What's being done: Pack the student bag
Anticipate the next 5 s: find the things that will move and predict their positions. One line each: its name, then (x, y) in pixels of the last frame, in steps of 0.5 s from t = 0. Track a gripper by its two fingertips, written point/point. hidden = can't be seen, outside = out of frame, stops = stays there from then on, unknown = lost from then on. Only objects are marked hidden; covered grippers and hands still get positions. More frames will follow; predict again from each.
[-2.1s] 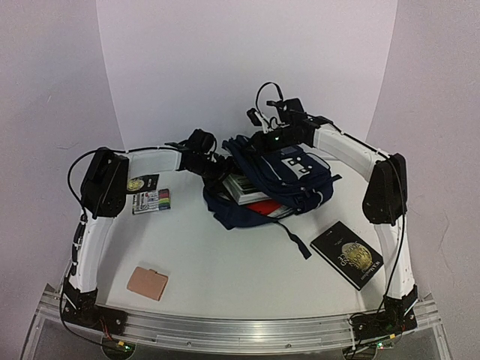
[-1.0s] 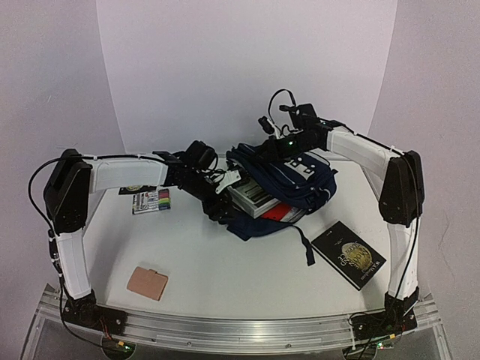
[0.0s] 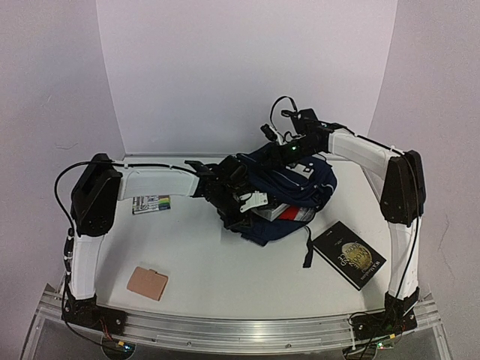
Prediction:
navy blue backpack: (279, 193) (281, 191) (278, 191) (274, 192) (271, 192) (271, 194) (271, 195) (270, 195) (265, 192) stops
robot's left gripper: (253, 226)/(253, 227) (256, 219)/(256, 220) (254, 224)/(254, 225) (252, 227)/(252, 228) (245, 221)/(245, 222) (255, 223)/(255, 224) (256, 223)/(255, 224) (251, 228)/(251, 229) (244, 230)/(243, 231) (245, 218)/(246, 242) (171, 157)/(191, 157)
robot's right gripper: (257, 167)/(257, 167) (261, 171)/(261, 171) (260, 190)/(271, 185) (266, 214)/(279, 196) (262, 196)/(275, 179) (271, 202)/(282, 185) (274, 205)/(282, 189) (266, 222)/(276, 201) (258, 204)/(271, 185) (261, 206)/(273, 189) (285, 210)/(291, 200)

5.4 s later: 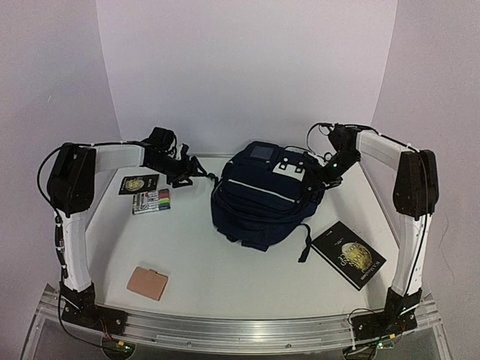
navy blue backpack: (266, 195) (263, 194) (248, 193) (249, 193) (250, 193) (253, 189) (255, 188) (259, 189) (261, 194) stops
robot's left gripper: (193, 183)/(206, 175) (209, 192)/(221, 183) (201, 170)/(215, 161) (175, 182)/(192, 171) (196, 199)/(210, 191) (194, 187)/(207, 179) (181, 179)/(195, 168) (219, 205)/(226, 202) (198, 176)/(208, 171) (187, 190)/(197, 183) (194, 187)/(200, 182)
robot's right gripper: (303, 194)/(317, 191) (291, 205)/(303, 206) (259, 219)/(270, 214) (286, 183)/(299, 176) (284, 195)/(296, 186) (285, 196)/(297, 187) (276, 213)/(286, 199) (303, 191)/(315, 181) (300, 179)/(315, 169) (260, 185)/(272, 171) (241, 206)/(254, 189)

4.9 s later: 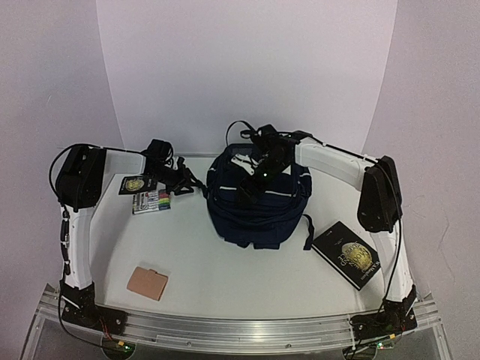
navy blue backpack: (259, 195) (261, 196) (269, 200) (279, 205) (282, 208) (286, 211) stops
large black book with gold emblem: (348, 255) (348, 255) (350, 256) (353, 257) (356, 258) (359, 259) stops
robot's left gripper: (193, 190)/(199, 184) (193, 189)/(199, 184) (199, 186)/(206, 186) (209, 198)/(215, 207) (223, 206)/(225, 217) (230, 209)/(232, 216) (228, 213)/(229, 213) (222, 215)/(223, 217) (220, 205)/(224, 214) (227, 206)/(231, 216) (233, 205)/(236, 215)
robot's right gripper: (238, 202)/(251, 185) (252, 203)/(253, 202) (272, 196)/(272, 195) (280, 203)/(281, 203) (287, 214)/(287, 214) (289, 214)/(289, 214) (290, 216)/(290, 216) (290, 218)/(290, 217) stops

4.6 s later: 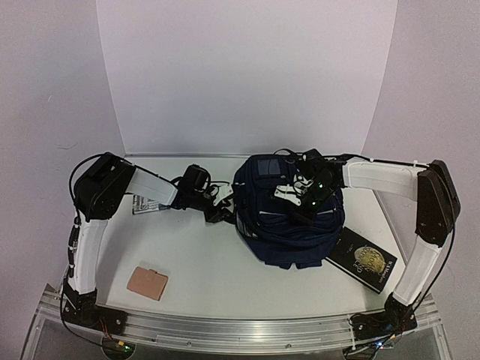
navy blue backpack: (289, 209) (288, 209) (286, 209) (277, 208) (277, 206) (279, 203) (279, 203) (279, 203) (278, 203) (274, 202) (270, 201)
robot's left gripper: (229, 206)/(233, 216) (233, 208)/(235, 213) (226, 208)/(226, 209) (219, 212)/(219, 214) (228, 215)/(230, 220) (218, 207)/(221, 213) (223, 205)/(226, 213) (225, 204)/(227, 208) (221, 207)/(222, 208) (236, 236)/(236, 237) (225, 215)/(225, 216)
robot's right gripper: (292, 220)/(293, 219) (292, 220)/(293, 219) (289, 220)/(290, 220) (284, 218)/(284, 218) (282, 214)/(283, 214) (282, 213)/(282, 213) (282, 214)/(282, 213) (282, 214)/(282, 213) (282, 213)/(282, 213) (280, 213)/(280, 212) (272, 209)/(273, 208)

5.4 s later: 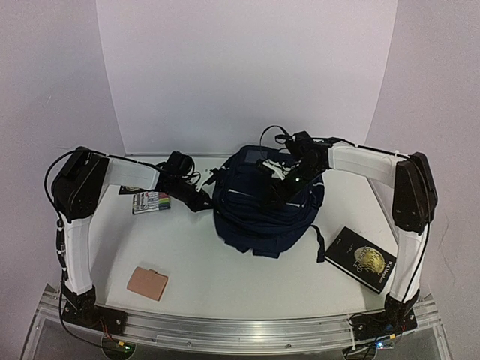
navy blue backpack: (267, 201) (269, 202) (270, 201) (270, 199) (270, 190) (264, 188) (245, 184) (245, 182) (245, 182) (244, 185) (244, 187)
robot's left gripper: (213, 206)/(213, 206) (214, 211)/(215, 211) (233, 239)/(233, 240) (234, 232)/(235, 232) (225, 214)/(225, 214) (237, 222)/(238, 222) (247, 229)/(248, 230) (245, 228)/(245, 229) (245, 226)/(246, 226) (250, 226)/(250, 227) (263, 225)/(265, 226)
robot's right gripper: (262, 208)/(271, 200) (241, 205)/(249, 200) (240, 199)/(248, 195) (246, 186)/(259, 183) (281, 205)/(290, 201) (269, 207)/(277, 208) (264, 195)/(273, 200) (283, 153)/(297, 156) (281, 189)/(290, 196) (282, 195)/(282, 195) (282, 197)/(282, 197)

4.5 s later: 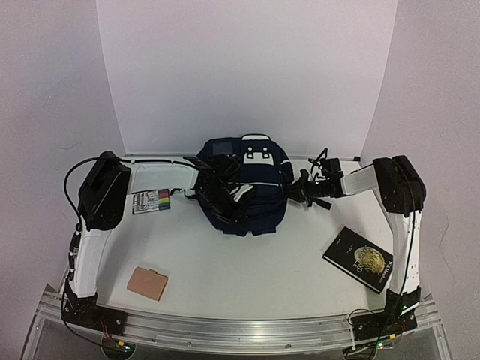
navy blue backpack: (245, 184) (244, 187) (244, 187) (243, 187) (244, 187) (244, 187) (244, 187) (244, 187) (241, 190) (239, 195) (239, 196)
robot's left gripper: (246, 228)/(247, 228) (260, 226)/(262, 227) (265, 224)/(276, 227) (224, 187)/(239, 185) (210, 201)/(226, 201) (209, 198)/(225, 199) (225, 206)/(237, 218) (236, 213)/(241, 224) (228, 218)/(229, 218) (216, 214)/(220, 229) (246, 218)/(247, 220)
robot's right gripper: (282, 193)/(282, 194) (282, 197)/(282, 197) (285, 187)/(291, 197) (287, 180)/(299, 180) (262, 225)/(272, 222) (265, 226)/(267, 225) (267, 223)/(268, 223) (271, 220)/(271, 220) (286, 219)/(286, 219) (273, 226)/(273, 226) (273, 225)/(273, 225)

